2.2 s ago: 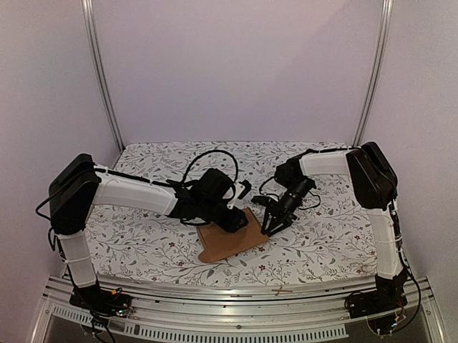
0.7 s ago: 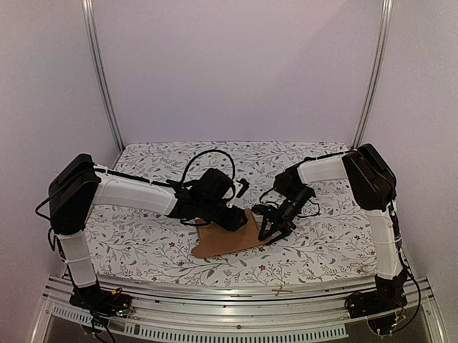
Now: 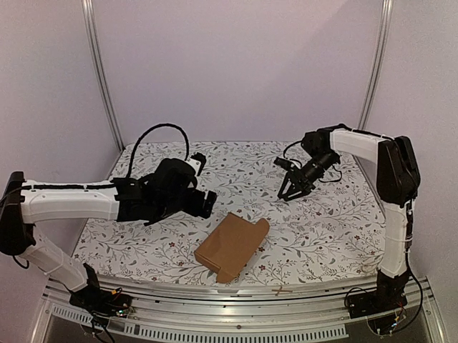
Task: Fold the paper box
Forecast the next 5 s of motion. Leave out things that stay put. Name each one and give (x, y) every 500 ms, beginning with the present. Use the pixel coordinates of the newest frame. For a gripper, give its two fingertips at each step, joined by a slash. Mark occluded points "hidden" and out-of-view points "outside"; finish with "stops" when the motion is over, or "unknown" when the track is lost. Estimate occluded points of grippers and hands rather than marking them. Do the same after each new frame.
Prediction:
brown cardboard box: (231, 246) (231, 246) (232, 246) (236, 245) (239, 244) (239, 244) (239, 244) (240, 245) (243, 247) stops
robot's left gripper: (187, 187)/(216, 199) (189, 203)/(212, 213) (208, 226)/(228, 235) (216, 228)/(234, 234) (218, 230)/(236, 234) (219, 230)/(236, 234) (218, 229)/(236, 233) (219, 228)/(235, 235) (231, 230)/(244, 237) stops
robot's right gripper: (280, 197)/(285, 200) (283, 174)/(294, 160) (264, 231)/(268, 220) (264, 237)/(269, 228) (266, 233)/(270, 232) (265, 230)/(268, 232) (266, 231)/(266, 231) (265, 232)/(265, 232) (266, 234)/(272, 241) (274, 228)/(278, 234) (277, 229)/(279, 234)

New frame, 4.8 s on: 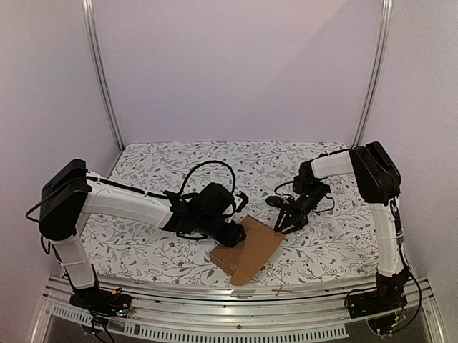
brown cardboard box: (246, 249) (245, 248) (245, 247) (245, 246) (242, 243) (241, 241) (242, 241) (245, 240) (248, 233) stops
robot's left gripper: (232, 231)/(244, 237) (232, 230)/(243, 236) (231, 229)/(243, 235) (232, 228)/(243, 234) (232, 227)/(243, 233) (212, 199)/(227, 206) (191, 248)/(200, 251) (203, 243)/(213, 248) (208, 208)/(220, 213) (187, 227)/(200, 237) (205, 220)/(222, 225)
robot's right gripper: (277, 230)/(280, 234) (276, 233)/(278, 236) (275, 236)/(275, 236) (276, 238)/(277, 240) (277, 238)/(281, 244) (284, 211)/(289, 210) (254, 211)/(258, 203) (263, 225)/(268, 218) (285, 233)/(291, 228) (283, 211)/(289, 201) (273, 221)/(279, 210)

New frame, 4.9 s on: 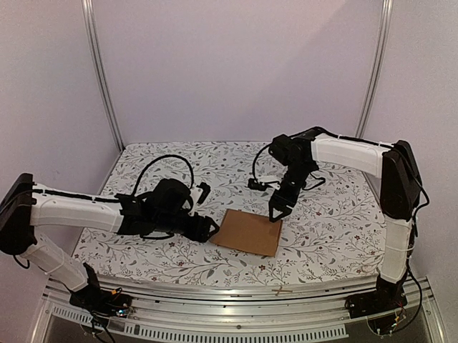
robot's left gripper: (201, 223)/(218, 229) (206, 233)/(222, 236) (212, 237)/(225, 239) (214, 242)/(227, 243) (214, 244)/(227, 244) (220, 248)/(227, 246) (224, 248)/(226, 247) (227, 248)/(227, 247) (216, 248)/(221, 240) (197, 250)/(210, 255) (197, 248)/(212, 255)
robot's right gripper: (273, 220)/(278, 209) (275, 229)/(280, 220) (275, 230)/(280, 220) (275, 231)/(279, 222) (274, 231)/(279, 222) (274, 232)/(279, 223) (273, 232)/(279, 224) (274, 232)/(280, 224) (274, 232)/(280, 224) (276, 230)/(282, 222) (276, 230)/(283, 221)

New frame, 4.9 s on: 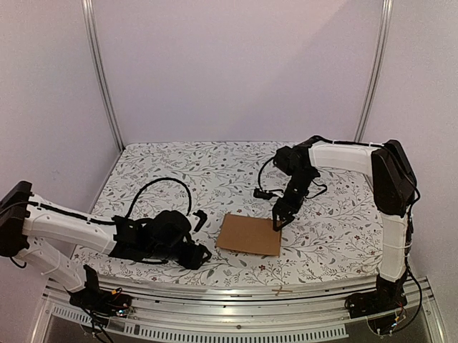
robot's left gripper: (197, 249)/(211, 256) (203, 247)/(215, 253) (205, 241)/(220, 250) (218, 239)/(233, 243) (219, 244)/(233, 247) (215, 246)/(229, 249) (217, 249)/(229, 251) (217, 250)/(229, 252) (218, 251)/(230, 254) (218, 251)/(230, 254) (214, 248)/(226, 252)

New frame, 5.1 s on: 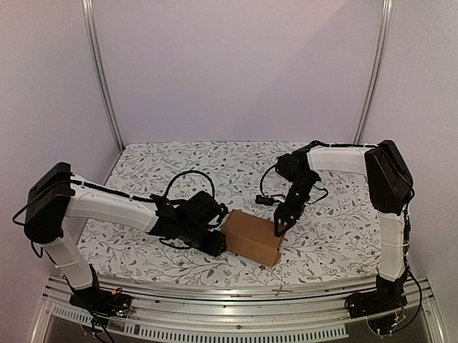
robot's left gripper: (213, 245)/(225, 249) (208, 239)/(223, 244) (207, 241)/(222, 246) (212, 237)/(226, 242) stops
robot's right gripper: (278, 235)/(283, 229) (277, 235)/(283, 228) (278, 235)/(284, 228) (287, 227)/(292, 211) (294, 249)/(283, 220) (283, 261)/(269, 236) (279, 258)/(268, 238) (276, 255)/(267, 237) stops

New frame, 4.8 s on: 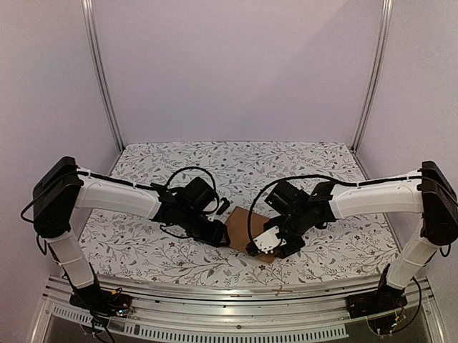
robot's left gripper: (217, 241)/(229, 244) (218, 242)/(229, 245) (217, 239)/(229, 242) (217, 237)/(228, 240) (220, 240)/(231, 242) (220, 241)/(232, 243) (225, 241)/(236, 243) (223, 239)/(234, 241) (216, 235)/(227, 238) (212, 228)/(225, 231) (219, 227)/(230, 228)

